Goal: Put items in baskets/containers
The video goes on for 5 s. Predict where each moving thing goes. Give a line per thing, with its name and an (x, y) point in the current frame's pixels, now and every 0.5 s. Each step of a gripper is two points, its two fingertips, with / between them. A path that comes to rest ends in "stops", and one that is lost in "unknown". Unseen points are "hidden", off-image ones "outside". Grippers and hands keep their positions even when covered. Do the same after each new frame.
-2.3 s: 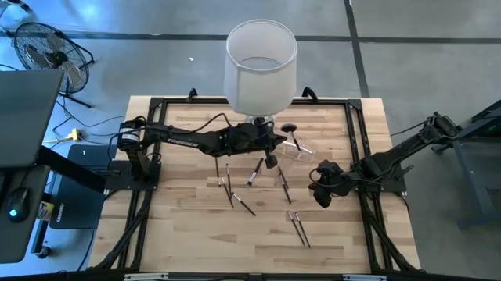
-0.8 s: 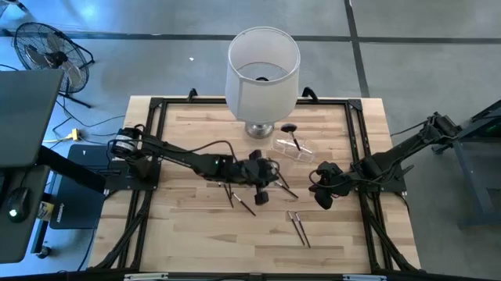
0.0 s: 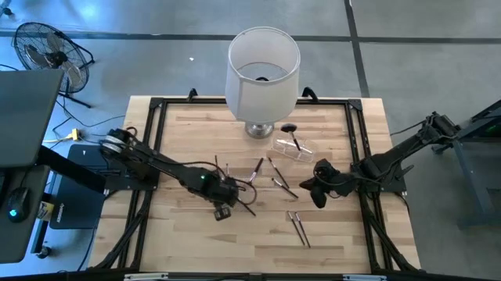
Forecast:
thin makeup brush: (285, 188) hidden (285, 188) (285, 188) (285, 188) (284, 189) (283, 190) hidden (306, 144) (297, 138) (294, 141)
robot's left gripper: (226, 198)/(226, 198) (207, 189)/(207, 189) (200, 187)/(200, 187) (201, 187)/(201, 187) (201, 186)/(201, 186) (202, 183)/(202, 183) (202, 182)/(202, 182) (205, 180)/(205, 180) (206, 178)/(206, 178) (206, 173)/(206, 173) (206, 173)/(206, 173)
robot's right gripper: (299, 185)/(299, 185) (278, 196)/(278, 196) (268, 183)/(268, 182) (271, 183)/(275, 179) (273, 184)/(276, 179) (272, 185)/(272, 184) (271, 176)/(271, 176) (297, 155)/(297, 155) (312, 130)/(312, 130) (297, 129)/(297, 129) (295, 130)/(296, 129)

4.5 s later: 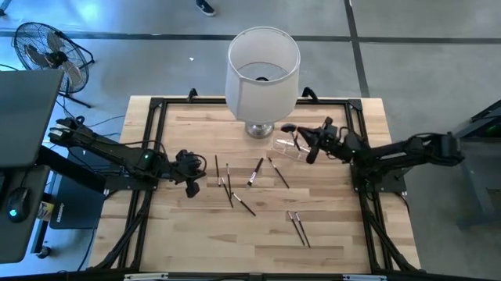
robot's left gripper: (206, 173)/(206, 173) (206, 173)/(206, 173) (206, 173)/(206, 173) (206, 173)/(206, 173) (206, 173)/(206, 173) (207, 173)/(207, 173) (206, 175)/(206, 182) (210, 177)/(208, 183) (218, 166)/(214, 172) (218, 163)/(213, 166) (214, 169)/(213, 170)
robot's right gripper: (297, 129)/(297, 129) (295, 130)/(296, 129) (294, 127)/(295, 125) (281, 133)/(281, 132) (292, 155)/(293, 155) (293, 188)/(293, 188) (282, 205)/(282, 205) (277, 206)/(277, 206) (276, 204)/(276, 204) (274, 203)/(274, 203) (273, 200)/(273, 200)

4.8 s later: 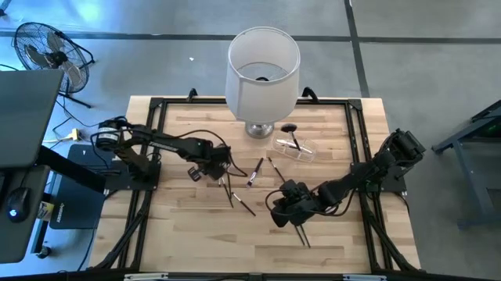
thin makeup brush: (218, 171) (220, 175) (222, 179) stops
thin makeup brush: (229, 180) hidden hidden (249, 175) stops
robot's left gripper: (217, 165)/(213, 169) (213, 172)/(213, 172) (211, 182)/(211, 182) (211, 185)/(211, 185) (211, 186)/(211, 186) (214, 187)/(214, 187) (215, 186)/(215, 186) (217, 183)/(217, 186) (217, 179)/(216, 185) stops
robot's right gripper: (274, 203)/(274, 203) (266, 192)/(266, 192) (240, 185)/(240, 185) (238, 188)/(238, 188) (241, 184)/(242, 183) (235, 188)/(237, 182) (235, 188)/(235, 186) (233, 187)/(233, 187) (231, 185)/(231, 185) stops

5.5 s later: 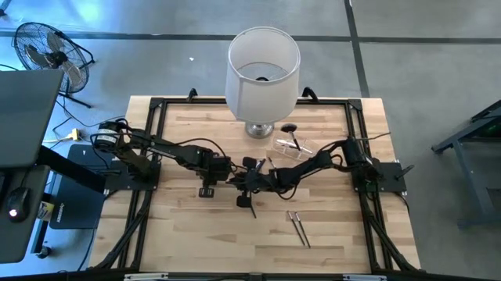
thin makeup brush: (221, 181) (220, 181) (228, 179) (247, 174) (261, 167) (273, 159) (284, 146) (285, 143) stops
robot's left gripper: (216, 180)/(216, 181) (216, 180)/(216, 180) (220, 180)/(220, 181) (255, 183)/(255, 184) (262, 168)/(263, 168) (285, 158)/(285, 159) (292, 142)/(293, 143) (290, 139)/(290, 140) (288, 137)/(289, 139) (288, 136)/(290, 140) (294, 138)/(296, 142)
robot's right gripper: (230, 182)/(230, 182) (249, 182)/(250, 177) (290, 196)/(291, 196) (307, 209)/(307, 209) (312, 210)/(312, 210) stops

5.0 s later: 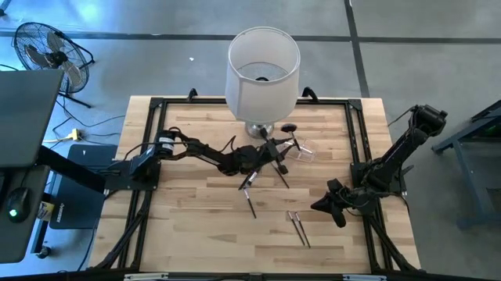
thin makeup brush: (302, 229) (302, 229) (302, 229) (302, 229) (302, 229) (302, 229) (302, 229) (301, 229) (297, 225) (293, 219) (285, 208)
robot's left gripper: (294, 138)/(296, 142) (294, 166)/(297, 170) (275, 187)/(275, 187) (253, 195)/(253, 195) (231, 190)/(231, 190) (225, 195)/(225, 195) (230, 198)/(230, 198) (230, 199)/(230, 199) (239, 191)/(239, 191) (252, 191)/(252, 195) (267, 195)/(266, 200)
robot's right gripper: (311, 208)/(311, 208) (311, 208)/(311, 208) (310, 204)/(310, 204) (306, 198)/(306, 198) (296, 207)/(296, 207) (301, 230)/(301, 230) (304, 238)/(307, 237) (308, 239)/(312, 238) (310, 230)/(310, 230) (304, 216)/(304, 216) (296, 206)/(296, 206)

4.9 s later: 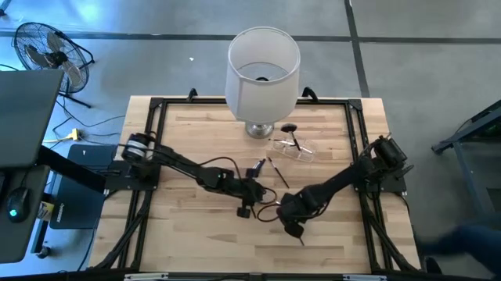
thin makeup brush: (287, 209) (278, 202) (277, 201) (276, 200) (276, 200) (276, 199) (276, 200) (278, 201) (280, 203) (282, 202) (283, 201)
robot's left gripper: (265, 194)/(264, 199) (267, 197)/(265, 201) (267, 191)/(266, 196) (263, 188)/(262, 193) (262, 193)/(260, 197) (258, 194)/(258, 194) (255, 193)/(255, 193) (256, 199)/(256, 199) (263, 204)/(263, 204) (270, 206)/(270, 206) (270, 206)/(270, 206)
robot's right gripper: (298, 208)/(298, 208) (286, 201)/(286, 201) (287, 202)/(287, 202) (288, 203)/(288, 203) (287, 203)/(287, 203) (286, 200)/(287, 199) (283, 200)/(286, 193) (284, 208)/(285, 200) (284, 204)/(284, 197) stops

